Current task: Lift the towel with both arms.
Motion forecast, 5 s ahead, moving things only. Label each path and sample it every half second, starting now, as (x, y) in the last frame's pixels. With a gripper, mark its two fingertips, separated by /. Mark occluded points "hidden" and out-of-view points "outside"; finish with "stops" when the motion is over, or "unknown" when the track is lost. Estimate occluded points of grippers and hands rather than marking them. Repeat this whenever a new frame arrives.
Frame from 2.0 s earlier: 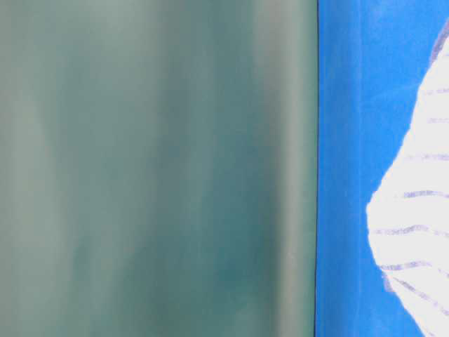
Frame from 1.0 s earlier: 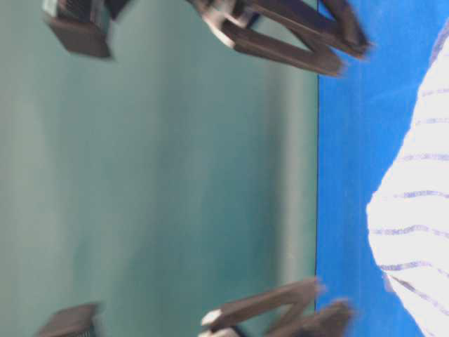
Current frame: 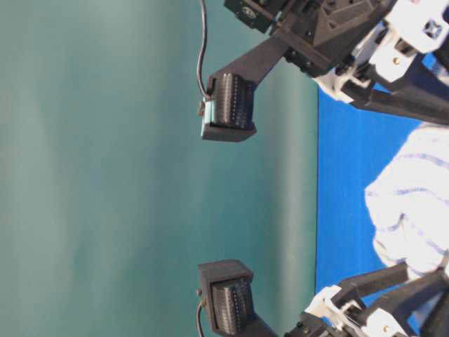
white towel with blue stripes: (418, 199) (425, 214) (292, 207) (82, 198) (74, 198) (409, 135) (416, 134) (415, 135) (415, 140) (417, 152) (414, 170)
left gripper: (407, 269)/(445, 273) (438, 301)/(448, 305) (284, 297)/(289, 301) (62, 286)/(67, 292) (46, 280)/(50, 287) (58, 268)/(64, 276) (187, 257)/(205, 280) (333, 250)/(372, 275) (426, 244)/(447, 273) (447, 240)/(448, 258) (425, 261)/(428, 266)
right gripper: (448, 119)/(448, 107) (446, 110)/(448, 102) (260, 103)/(266, 96) (47, 86)/(53, 77) (37, 80)/(44, 72) (56, 92)/(65, 85) (175, 71)/(191, 48) (320, 73)/(355, 44) (422, 94)/(441, 71) (448, 107)/(448, 94) (438, 117)/(441, 108)

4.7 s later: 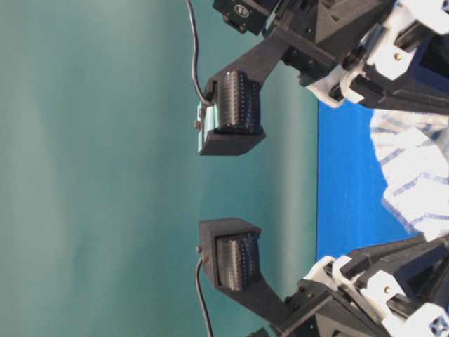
white towel with blue stripes: (418, 158) (410, 179) (259, 177) (107, 174) (109, 174) (277, 181) (365, 195) (418, 204) (418, 204) (418, 204) (424, 197)
left gripper: (447, 239)/(448, 246) (408, 276)/(414, 281) (215, 289)/(220, 295) (21, 302)/(26, 309) (8, 291)/(13, 299) (12, 282)/(24, 280) (127, 286)/(136, 308) (239, 279)/(245, 315) (344, 252)/(347, 287) (448, 225)/(448, 258) (447, 218)/(448, 230)
right gripper: (448, 110)/(448, 100) (431, 121)/(436, 114) outside outside outside (3, 123)/(13, 114) (112, 104)/(123, 85) (224, 91)/(234, 65) (337, 86)/(341, 61) (448, 81)/(448, 56) outside

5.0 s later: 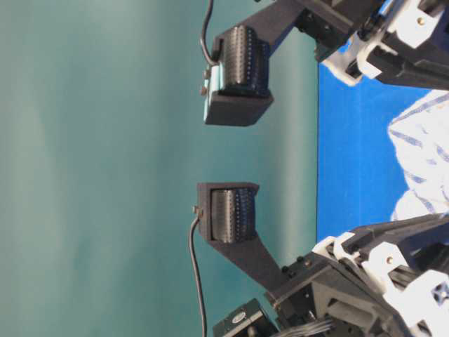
white towel with blue stripes: (424, 197) (429, 186) (268, 207) (106, 228) (78, 232) (287, 210) (422, 197) stops
left gripper: (447, 218)/(448, 230) (441, 232)/(447, 239) outside outside outside (13, 289)/(19, 298) (101, 293)/(109, 304) (218, 296)/(225, 311) (313, 296)/(317, 318) (409, 296)/(410, 324) outside
right gripper: outside (445, 86)/(448, 79) outside outside outside (0, 114)/(5, 107) (82, 98)/(85, 80) (198, 85)/(200, 57) (302, 80)/(303, 51) (405, 75)/(406, 45) outside

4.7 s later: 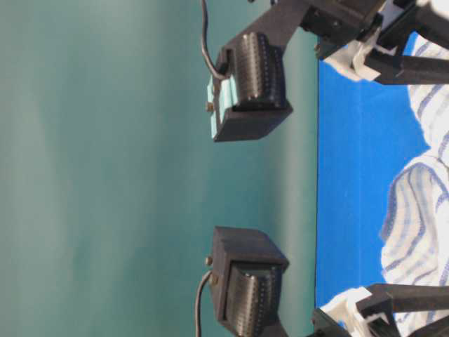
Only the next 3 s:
white towel with blue stripes: (422, 197) (424, 197) (386, 186) (249, 194) (112, 202) (102, 196) (286, 181)
left gripper: (448, 296)/(448, 326) outside (333, 322)/(338, 327) outside outside outside outside
right gripper: (448, 73)/(448, 42) outside (338, 104)/(344, 94) outside outside outside outside

